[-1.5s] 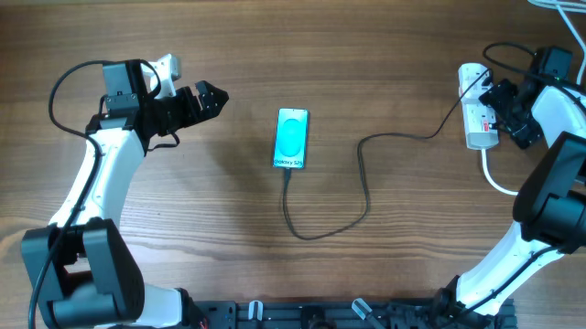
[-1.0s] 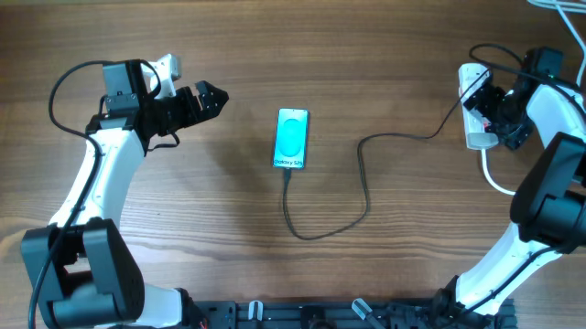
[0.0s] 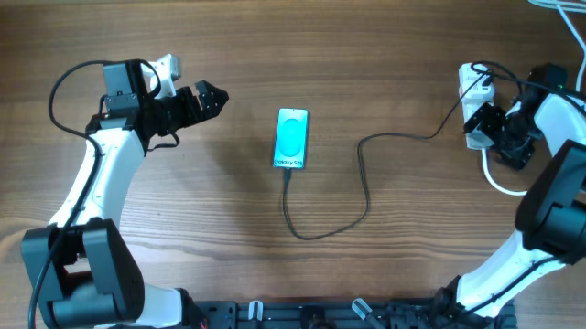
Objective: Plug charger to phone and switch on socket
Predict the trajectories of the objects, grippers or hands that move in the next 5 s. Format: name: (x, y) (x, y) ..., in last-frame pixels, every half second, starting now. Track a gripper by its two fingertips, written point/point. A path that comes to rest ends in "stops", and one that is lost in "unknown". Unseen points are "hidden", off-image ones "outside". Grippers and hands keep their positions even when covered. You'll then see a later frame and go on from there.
robot's right gripper: (468, 133)/(501, 160) (493, 117)/(534, 144) (463, 137)/(514, 146) (410, 176)/(448, 153) (386, 230)/(409, 198) (423, 162)/(445, 194) (417, 150)/(445, 172) (425, 142)/(473, 130) (427, 148)/(490, 130) (425, 164)/(483, 156) (429, 166)/(483, 164)

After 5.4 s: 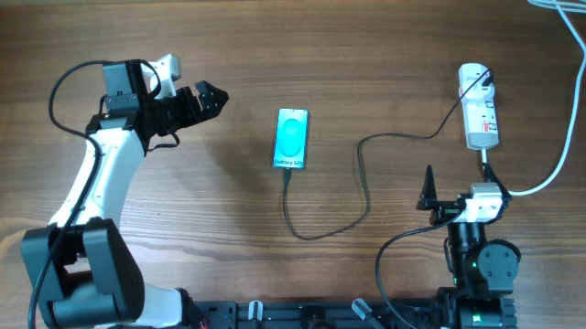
robot's left gripper: (196, 108)/(227, 96) (196, 108)/(227, 96) (196, 109)/(227, 96) (196, 109)/(227, 97) (195, 106)/(226, 94) (179, 86)/(216, 80) (185, 120)/(223, 113) (200, 176)/(235, 171) (200, 199)/(236, 197) (180, 185)/(220, 184) (156, 172)/(205, 175)

